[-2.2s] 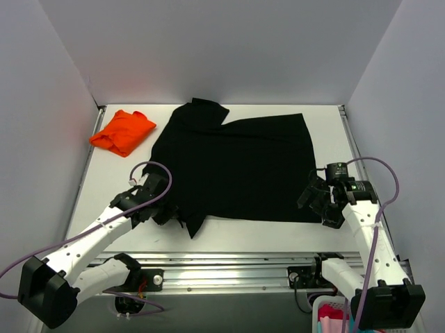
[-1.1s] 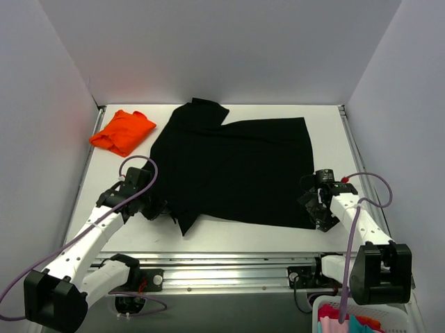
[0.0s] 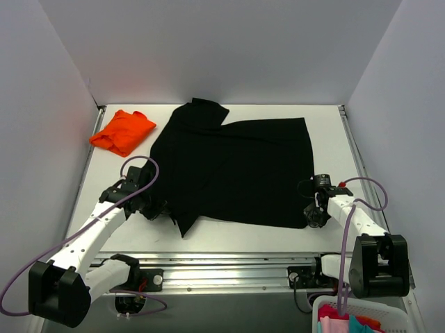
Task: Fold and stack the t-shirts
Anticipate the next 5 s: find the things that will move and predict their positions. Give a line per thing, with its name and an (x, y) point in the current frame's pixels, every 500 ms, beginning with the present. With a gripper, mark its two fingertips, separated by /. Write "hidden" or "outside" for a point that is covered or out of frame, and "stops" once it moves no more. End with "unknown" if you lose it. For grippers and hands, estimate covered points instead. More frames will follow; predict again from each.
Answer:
black t-shirt: (227, 169) (227, 164) (226, 154) (225, 150) (226, 148) stops
robot's left gripper: (169, 212)/(169, 212) (171, 196)/(171, 196) (182, 167)/(182, 167) (184, 164)/(184, 164) (180, 154)/(181, 153) (176, 158)/(184, 145) (160, 148)/(166, 133) (147, 186)/(157, 171) (153, 192)/(162, 178) (154, 186)/(162, 173) (157, 193)/(165, 180)
robot's right gripper: (309, 222)/(310, 223) (316, 201)/(317, 202) (316, 176)/(317, 177) (308, 158)/(309, 159) (309, 147)/(310, 148) (312, 147)/(327, 163) (318, 153)/(334, 170) (321, 166)/(337, 186) (311, 162)/(325, 180) (314, 170)/(319, 178) (317, 168)/(319, 171)

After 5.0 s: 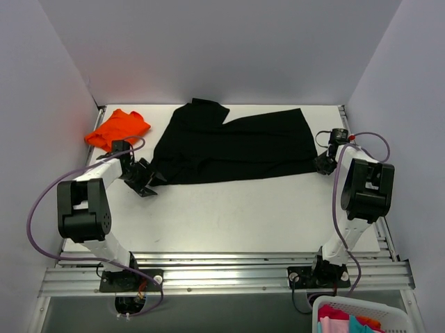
black t-shirt: (228, 146) (228, 146) (228, 146) (228, 146) (231, 149) (236, 158) (238, 169) stops
robot's left gripper: (157, 193)/(165, 180) (153, 198)/(165, 182) (149, 195)/(161, 180) (152, 186)/(161, 174) (158, 177)/(158, 177) (155, 190)/(155, 190) (149, 212)/(155, 204) (144, 203)/(155, 188) (168, 186)/(178, 175) (171, 192)/(180, 183) (175, 195)/(184, 188)
robot's right gripper: (317, 168)/(319, 171) (318, 167)/(319, 167) (318, 167)/(319, 168) (318, 167)/(319, 168) (321, 170)/(322, 171) (335, 181)/(336, 182) (336, 200)/(337, 202) (335, 193)/(351, 211) (335, 187)/(351, 205) stops

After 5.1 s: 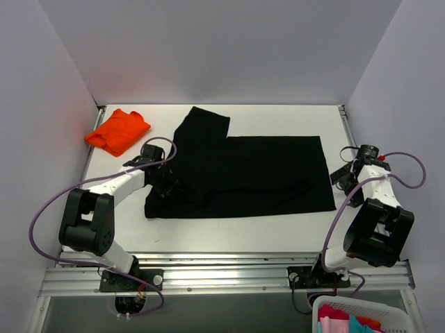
robot's left gripper: (177, 194)/(183, 189) (181, 184)/(181, 184) (186, 169)/(186, 169) (179, 171)/(179, 171) (171, 165)/(181, 152) (164, 147)/(175, 133) (153, 119)/(161, 105) (168, 118)/(173, 107) (188, 120)/(195, 110) (187, 120)/(194, 112) (179, 118)/(188, 110)
robot's right gripper: (335, 185)/(349, 204) (335, 187)/(348, 206) (335, 188)/(349, 206) (335, 188)/(349, 206) (334, 188)/(348, 207) (337, 173)/(349, 193) (335, 145)/(343, 167) (320, 125)/(329, 145) (311, 129)/(321, 149) (306, 133)/(316, 153) (305, 131)/(314, 150)

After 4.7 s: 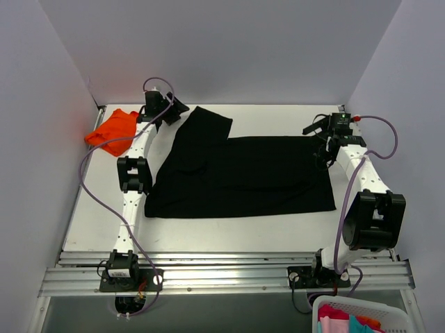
robot's left gripper: (179, 118)/(188, 110) (181, 118)/(189, 112) (186, 121)/(193, 115) (188, 122)/(191, 120) (193, 125)/(198, 123) (196, 127)/(196, 127) (192, 134)/(192, 134) (188, 134)/(188, 134) (186, 136)/(186, 136) stops
robot's right gripper: (305, 133)/(315, 153) (304, 131)/(313, 151) (305, 136)/(312, 157) (311, 137)/(317, 158) (314, 141)/(319, 162) (321, 141)/(323, 163) (323, 136)/(325, 157) (316, 122)/(324, 139) (315, 130)/(322, 142) (306, 133)/(320, 147) (312, 140)/(325, 153)

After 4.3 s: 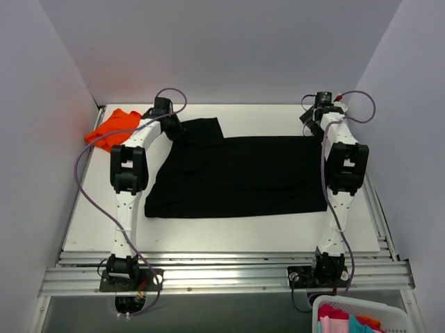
black t-shirt: (238, 174) (238, 175) (238, 175) (238, 176) (238, 176) (238, 175) (238, 181) (236, 186) (234, 189) stops
robot's left gripper: (186, 138)/(186, 138) (187, 139)/(187, 139) (187, 142)/(187, 142) (186, 145)/(186, 145) (183, 139)/(183, 139) (180, 124)/(180, 124) (172, 128)/(172, 128) (166, 172)/(172, 169) (155, 173)/(176, 164) (164, 164)/(181, 156) (150, 162)/(161, 151)
robot's right gripper: (306, 124)/(318, 138) (317, 139)/(330, 152) (304, 141)/(316, 152) (310, 146)/(310, 147) (310, 146)/(311, 147) (311, 138)/(312, 139) (316, 147)/(317, 148) (314, 168)/(333, 184) (320, 165)/(338, 182) (320, 160)/(339, 177) (320, 159)/(339, 176)

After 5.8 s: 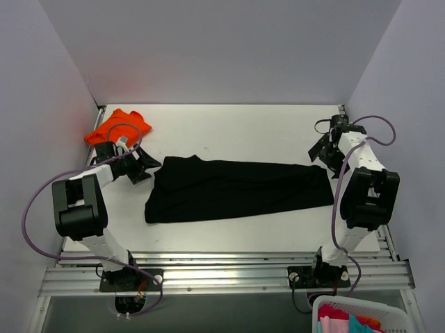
robot's left gripper: (151, 175)/(161, 164) (153, 171)/(160, 164) (153, 168)/(159, 162) (152, 170)/(158, 163) (153, 170)/(158, 164) (154, 171)/(158, 166) (158, 170)/(158, 170) (157, 161)/(157, 161) (163, 164)/(163, 164) (176, 196)/(176, 196) (163, 222)/(177, 217)
robot's right gripper: (313, 162)/(333, 177) (313, 162)/(333, 178) (313, 164)/(332, 180) (313, 164)/(332, 180) (312, 164)/(331, 180) (311, 168)/(331, 183) (312, 169)/(331, 185) (312, 169)/(331, 184) (310, 175)/(330, 191) (307, 182)/(326, 199) (307, 184)/(327, 201)

